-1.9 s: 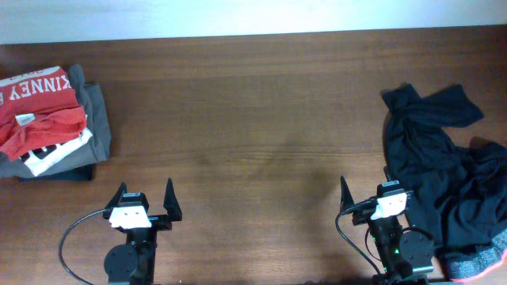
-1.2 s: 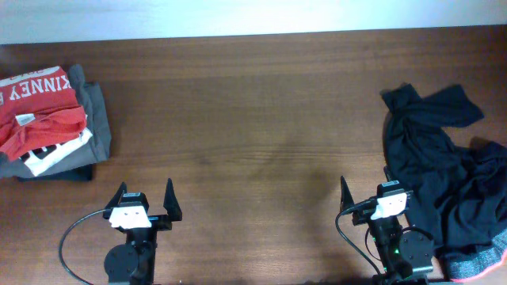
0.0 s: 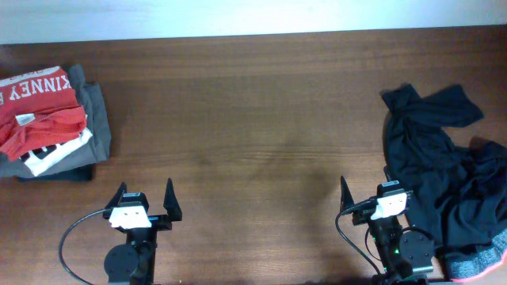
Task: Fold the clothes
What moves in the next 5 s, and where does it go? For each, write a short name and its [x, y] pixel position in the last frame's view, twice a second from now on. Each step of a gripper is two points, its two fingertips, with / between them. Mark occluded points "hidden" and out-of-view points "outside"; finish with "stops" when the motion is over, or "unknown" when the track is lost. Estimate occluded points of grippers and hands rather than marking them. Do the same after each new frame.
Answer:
black leggings with red waistband: [448, 179] [448, 179] [448, 179] [448, 179] [448, 179] [448, 179] [448, 179] [448, 179] [441, 178] [406, 172] [326, 157]
robot's left gripper: [127, 183]/[169, 180] [127, 183]/[169, 180] [127, 183]/[169, 180] [127, 183]/[169, 180] [132, 183]/[173, 182] [125, 171]/[169, 171] [139, 163]/[179, 162] [149, 163]/[188, 163] [149, 162]/[188, 162] [147, 155]/[186, 155] [145, 145]/[185, 145]
robot's right gripper: [344, 177]/[385, 168] [344, 177]/[385, 168] [344, 177]/[385, 168] [344, 177]/[385, 168] [344, 177]/[384, 170] [364, 172]/[409, 171] [377, 162]/[418, 169] [385, 186]/[420, 199] [404, 196]/[409, 198] [358, 167]/[359, 167] [288, 110]/[306, 111]

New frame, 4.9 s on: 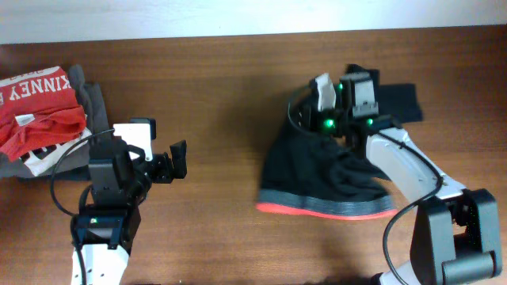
black leggings with red waistband: [330, 158] [313, 152] [313, 152] [313, 152] [298, 146] [283, 140] [268, 135] [260, 134] [255, 133] [255, 133] [241, 140]
robot's left gripper: [144, 143]/[184, 144] [150, 146]/[188, 147] [197, 169]/[228, 176] [216, 178]/[246, 186] [221, 187]/[249, 194] [246, 196]/[248, 196] [155, 112]/[175, 112] [171, 162]/[207, 159] [194, 204]/[214, 202] [205, 198]/[205, 198] [148, 205]/[149, 205]
robot's right gripper: [288, 115]/[295, 115] [348, 127]/[381, 136] [390, 140]/[431, 151] [389, 144]/[430, 155] [388, 145]/[429, 156] [388, 145]/[429, 156] [388, 145]/[429, 156] [388, 145]/[429, 156] [388, 145]/[429, 156] [388, 145]/[429, 156] [384, 145]/[424, 155]

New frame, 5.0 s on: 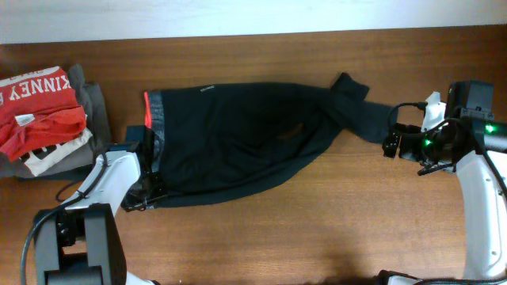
black leggings with red waistband: [241, 140] [241, 140] [241, 140] [241, 140] [241, 140] [242, 136] [242, 136] [242, 136] [250, 137] [254, 137] [254, 138]
robot's right gripper: [384, 145]/[424, 155] [370, 127]/[404, 134] [360, 124]/[390, 129] [367, 122]/[367, 122] [373, 111]/[373, 111] [372, 37]/[406, 43] [344, 94]/[374, 99] [342, 106]/[355, 107] [367, 128]/[368, 128] [417, 161]/[421, 162] [394, 144]/[412, 151]

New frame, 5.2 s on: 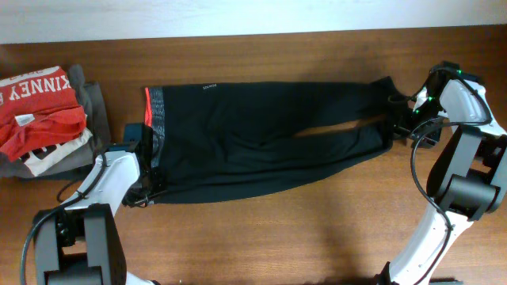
black leggings with red waistband: [254, 138] [254, 138] [254, 138] [254, 138] [262, 142] [265, 153] [264, 160] stops
robot's left gripper: [145, 200]/[150, 198] [144, 200]/[151, 198] [143, 200]/[151, 197] [143, 200]/[152, 197] [143, 204]/[151, 201] [147, 220]/[147, 220] [134, 224]/[149, 218] [126, 197]/[151, 186] [136, 183]/[161, 170] [154, 139]/[178, 130] [166, 150]/[188, 142]
robot's right gripper: [392, 138]/[411, 145] [389, 138]/[409, 146] [392, 134]/[414, 145] [396, 139]/[410, 145] [424, 169]/[425, 169] [446, 190]/[447, 190] [436, 188]/[452, 199] [426, 149]/[447, 163] [397, 92]/[422, 99] [387, 104]/[412, 112] [386, 102]/[413, 111]

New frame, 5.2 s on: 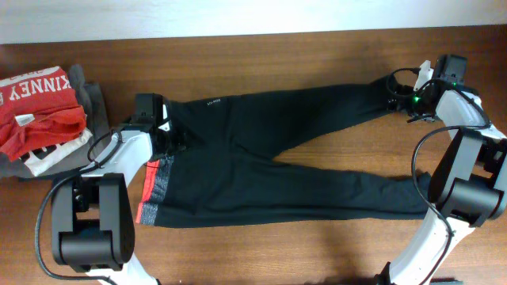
robot's left gripper: [166, 150]/[188, 142] [166, 150]/[189, 143] [166, 150]/[189, 142] [166, 150]/[189, 142] [156, 144]/[189, 134] [147, 187]/[184, 173] [150, 223]/[185, 203] [150, 242]/[175, 215] [161, 228]/[163, 226] [158, 234]/[167, 225] [146, 237]/[171, 209]
robot's right gripper: [387, 100]/[413, 108] [390, 104]/[406, 109] [416, 128]/[416, 128] [419, 143]/[430, 150] [436, 116]/[473, 138] [413, 153]/[448, 179] [394, 185]/[424, 214] [391, 190]/[421, 218] [392, 190]/[422, 218] [395, 193]/[426, 221] [395, 193]/[427, 222]

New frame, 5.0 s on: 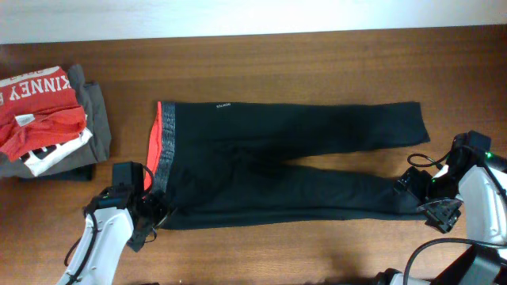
black leggings with red waistband: [268, 165] [267, 166] [267, 166] [267, 166] [267, 166] [267, 171] [268, 168] [272, 151] [274, 147] stops
robot's left gripper: [146, 237]/[171, 209] [156, 222]/[158, 220] [158, 222]/[159, 222] [159, 222]/[159, 222] [159, 223]/[159, 222] [158, 229]/[159, 228] [146, 222]/[147, 222] [140, 159]/[140, 159] [153, 133]/[153, 133] [153, 132]/[179, 115] [162, 155]/[189, 138]
robot's right gripper: [395, 193]/[427, 222] [395, 193]/[427, 222] [395, 200]/[424, 229] [401, 202]/[422, 227] [408, 206]/[421, 222] [415, 222]/[415, 223] [445, 218]/[445, 218] [442, 165]/[442, 166] [429, 141]/[430, 141] [414, 104]/[432, 116] [409, 116]/[432, 128]

